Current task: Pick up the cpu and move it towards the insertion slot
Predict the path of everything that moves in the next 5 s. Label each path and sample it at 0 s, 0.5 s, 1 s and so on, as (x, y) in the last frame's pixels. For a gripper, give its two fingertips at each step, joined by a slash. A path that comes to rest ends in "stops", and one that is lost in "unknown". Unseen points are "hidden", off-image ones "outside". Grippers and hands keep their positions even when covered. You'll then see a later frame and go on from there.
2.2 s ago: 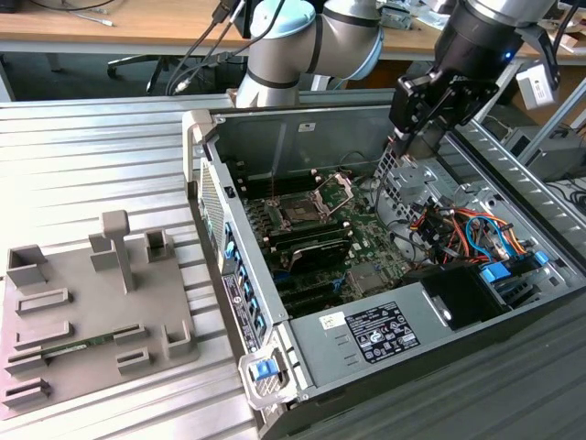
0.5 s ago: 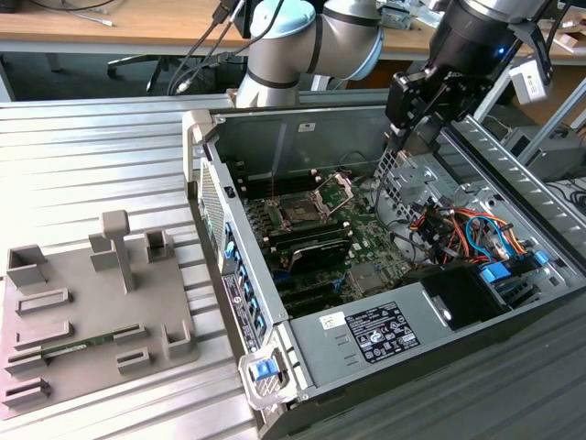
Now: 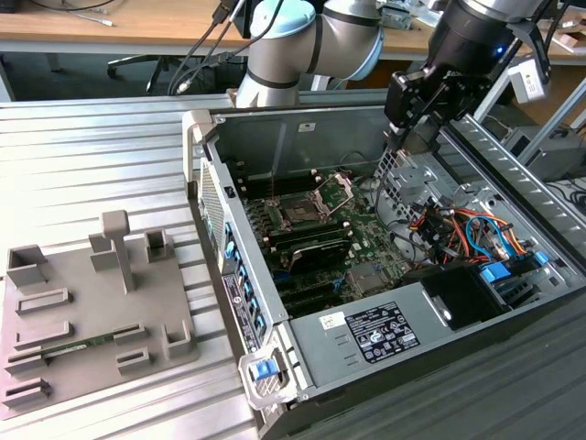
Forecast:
square CPU chip: (414, 144) (413, 143) (411, 141) (410, 140) (409, 139) (408, 138) (406, 136) (405, 135) (404, 135) stops
gripper: (418, 149)/(392, 154) (417, 148)/(391, 152) (416, 146)/(390, 151) (415, 146)/(389, 150) (414, 144)/(388, 149) (412, 143)/(387, 148) (411, 142)/(386, 146) (410, 141)/(385, 145) (409, 140)/(384, 144) stops

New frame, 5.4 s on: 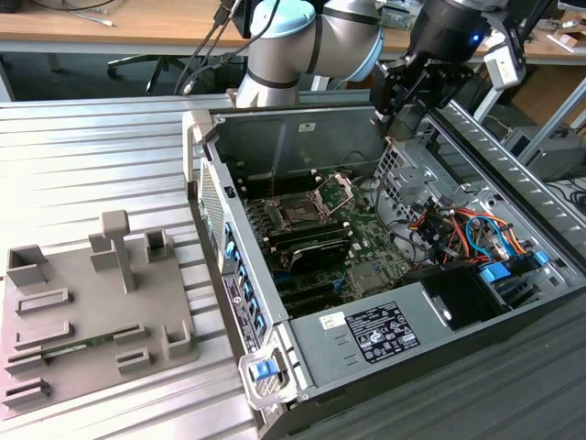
square CPU chip: (398, 131) (396, 131) (394, 130) (391, 130) (389, 129) (388, 130) (387, 130) stops
gripper: (404, 136)/(378, 141) (402, 135)/(377, 140) (400, 135)/(375, 139) (398, 133)/(372, 138) (395, 132)/(370, 137) (394, 133)/(369, 137) (393, 133)/(368, 137) (392, 134)/(367, 138) stops

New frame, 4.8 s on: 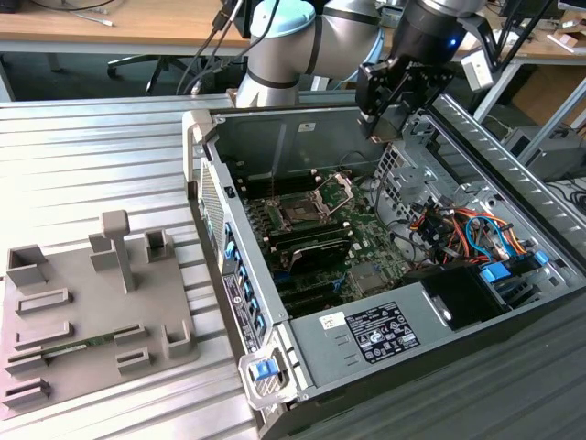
square CPU chip: (385, 132) (383, 134) (383, 135) (382, 135) (382, 136) (381, 136) (380, 137) (379, 138) (378, 138) stops

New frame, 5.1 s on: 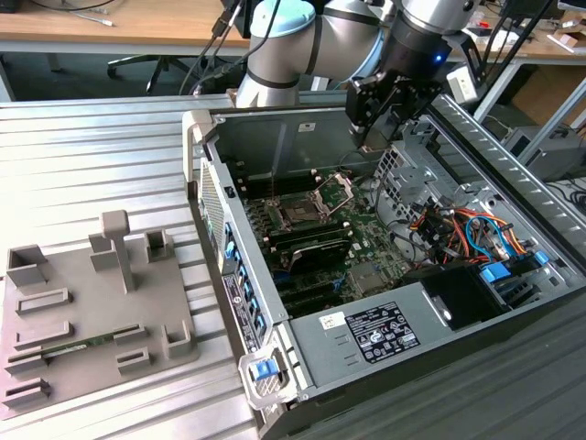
square CPU chip: (375, 141) (373, 142) (372, 144) (370, 146) (369, 147) (367, 148) (364, 148) (362, 149) (360, 149) stops
gripper: (382, 145)/(357, 149) (380, 146)/(356, 151) (379, 148)/(354, 153) (378, 150)/(354, 154) (377, 151)/(352, 155) (375, 151)/(350, 155) (372, 151)/(348, 155) (369, 152)/(345, 156) (367, 152)/(343, 157) stops

